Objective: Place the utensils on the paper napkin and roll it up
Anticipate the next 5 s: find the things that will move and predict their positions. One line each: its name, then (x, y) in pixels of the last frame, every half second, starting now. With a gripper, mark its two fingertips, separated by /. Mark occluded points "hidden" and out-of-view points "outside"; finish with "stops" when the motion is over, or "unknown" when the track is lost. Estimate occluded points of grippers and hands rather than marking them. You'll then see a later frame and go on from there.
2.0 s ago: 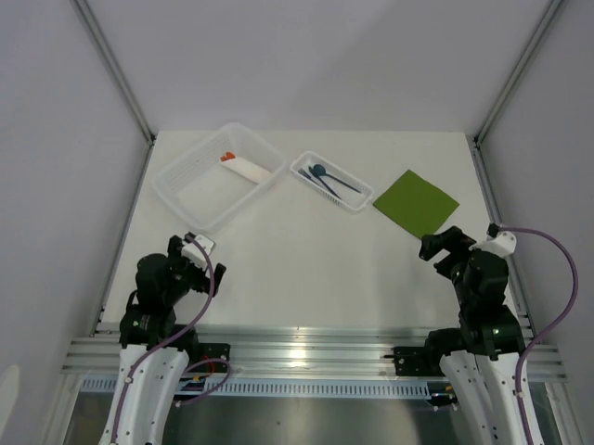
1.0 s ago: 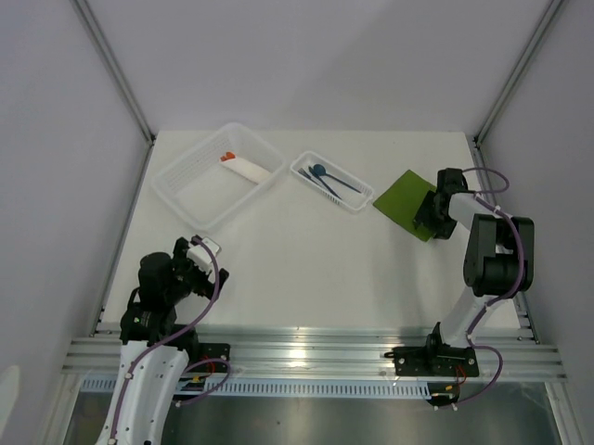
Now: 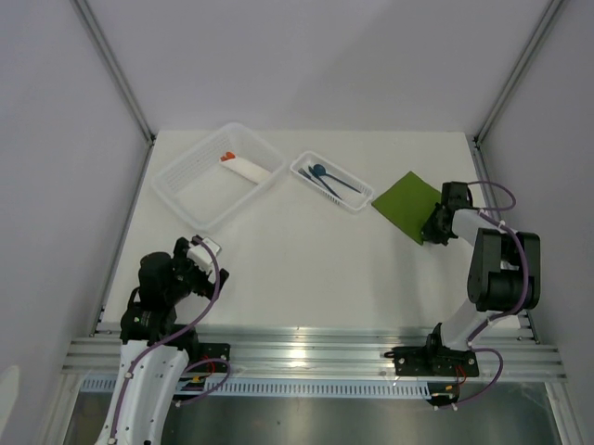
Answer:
green paper napkin: (415, 208) (387, 240) (340, 267) (303, 279) (297, 275) stops
robot's left gripper: (201, 255)/(227, 275) (200, 254)/(227, 274) (199, 253)/(226, 273) (199, 253)/(226, 273) (200, 253)/(226, 274) (195, 254)/(222, 273) (189, 256)/(217, 273) (154, 237)/(187, 255) (169, 257)/(201, 273) (173, 216)/(205, 233) (188, 195)/(218, 214)
robot's right gripper: (424, 239)/(424, 239) (391, 269)/(391, 269) (346, 308)/(346, 308) (321, 312)/(321, 312) (318, 306)/(337, 304) (318, 252)/(318, 252) (324, 257)/(324, 257) (336, 137)/(340, 137) (334, 169)/(337, 168) (333, 172)/(335, 171) (315, 184)/(317, 183)

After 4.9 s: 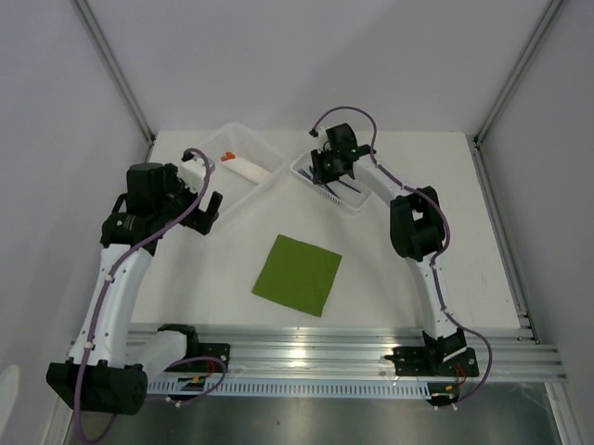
blue fork: (316, 182) (324, 179) (327, 177) (325, 178) (328, 177) (330, 173) (334, 164) (303, 207) (291, 263) (288, 268) (287, 266)
blue spoon: (334, 178) (332, 188) (335, 181) (335, 183) (342, 181) (346, 178) (341, 182) hidden (341, 182) stops
blue knife: (324, 183) (331, 181) (337, 177) (337, 180) (338, 181) (340, 181) (348, 177) hidden (348, 177) stops
robot's left gripper: (188, 195)/(217, 214) (191, 194)/(220, 212) (193, 192)/(221, 210) (191, 193)/(219, 212) (190, 196)/(217, 214) (189, 197)/(217, 215) (189, 197)/(217, 215) (187, 191)/(219, 202) (184, 230)/(217, 238) (190, 237)/(222, 244) (191, 239)/(223, 246)
robot's right gripper: (315, 182)/(318, 181) (322, 184)/(325, 184) (333, 173)/(336, 173) (327, 184)/(329, 183) (328, 183)/(332, 182) (331, 182)/(332, 182) (336, 167)/(337, 167) (303, 216)/(304, 216) (292, 274)/(293, 273) (287, 269)/(288, 269) (286, 265)/(287, 265)

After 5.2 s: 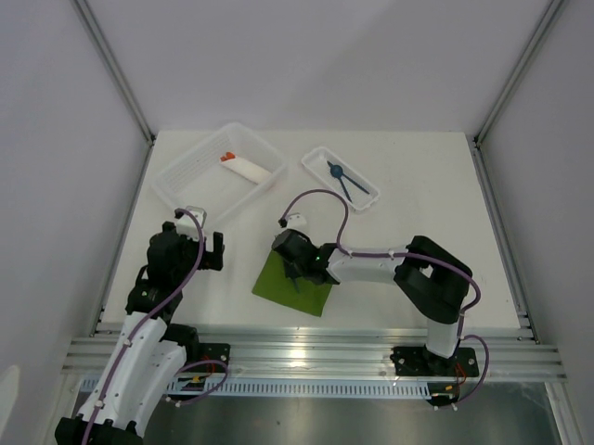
robot's right gripper: (288, 266)/(289, 266) (289, 269)/(290, 268) (287, 267)/(288, 267) (285, 269)/(286, 269) (286, 270)/(287, 269) (285, 270)/(289, 269) (280, 239)/(289, 237) (337, 161)/(341, 161) (344, 181)/(349, 181) stops

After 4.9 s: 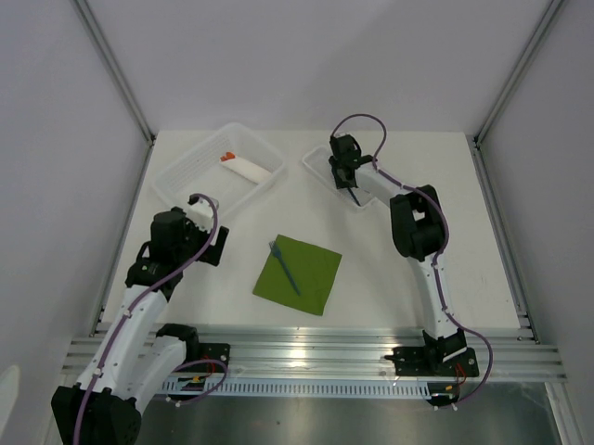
blue spoon: (347, 185) (343, 182) (343, 178) (335, 182) (299, 255) stops
robot's left gripper: (190, 231)/(221, 244) (192, 233)/(222, 246) (191, 233)/(222, 246) (191, 234)/(222, 247) (194, 244)/(224, 255) stops
robot's right gripper: (343, 184)/(350, 182) (343, 183)/(344, 183) (342, 183)/(343, 182) (338, 155)/(339, 155) (299, 252)/(299, 251) (299, 253)/(300, 253) (297, 252)/(297, 251) (295, 253)/(295, 253) (295, 254)/(295, 254) (295, 255)/(297, 254) (294, 250)/(300, 249)

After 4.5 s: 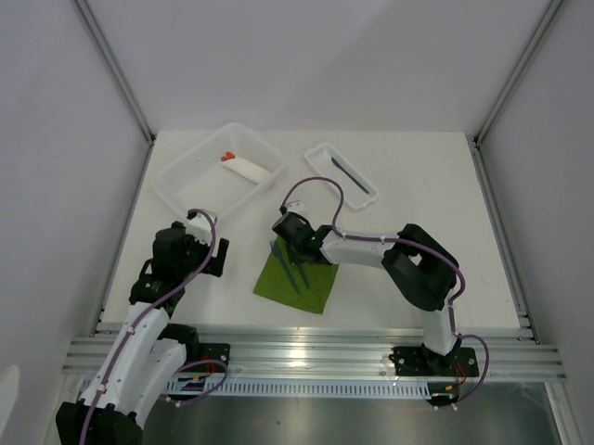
blue knife: (350, 175) (350, 175) (350, 175) (346, 180) (346, 180) (343, 180) (341, 181) (341, 182) (337, 170) (307, 246) (296, 263)
robot's left gripper: (193, 243)/(224, 254) (193, 243)/(224, 254) (193, 243)/(224, 254) (193, 243)/(224, 254) (192, 244)/(223, 254) (192, 244)/(222, 254) (192, 244)/(223, 254) (192, 244)/(223, 254) (197, 243)/(226, 255) (228, 244)/(252, 263) (228, 242)/(253, 256)
robot's right gripper: (295, 255)/(297, 254) (294, 250)/(300, 249) (339, 148)/(345, 148) (339, 179)/(344, 178) (343, 179)/(350, 178) (341, 181)/(343, 180) (341, 182)/(342, 181) (342, 181)/(342, 181) (337, 165)/(337, 165) (300, 256)/(300, 256) (290, 262)/(290, 262)

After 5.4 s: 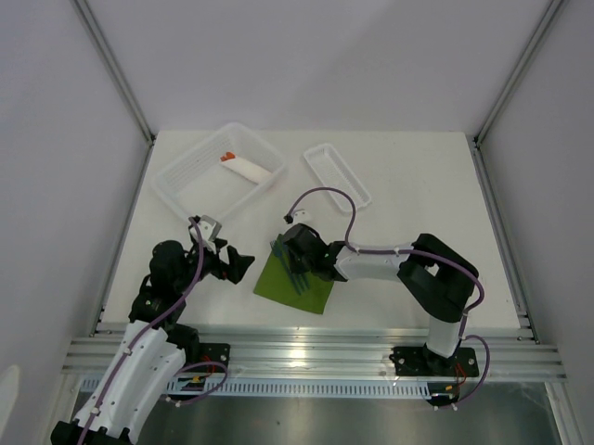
robot's left gripper: (228, 242)/(253, 256) (228, 242)/(253, 256) (228, 242)/(253, 256) (228, 242)/(253, 256) (233, 247)/(249, 256) (259, 243)/(266, 255) (263, 261)/(267, 274) (267, 260)/(270, 273) (267, 260)/(270, 274) (283, 255)/(285, 269) (291, 269)/(293, 284)
robot's right gripper: (292, 262)/(292, 262) (292, 262)/(292, 262) (293, 264)/(293, 264) (292, 263)/(295, 262) (305, 239)/(306, 239) (340, 292)/(340, 292) (333, 310)/(333, 310) (322, 304)/(322, 304) (311, 289)/(311, 289) (305, 282)/(305, 282) (304, 276)/(304, 276)

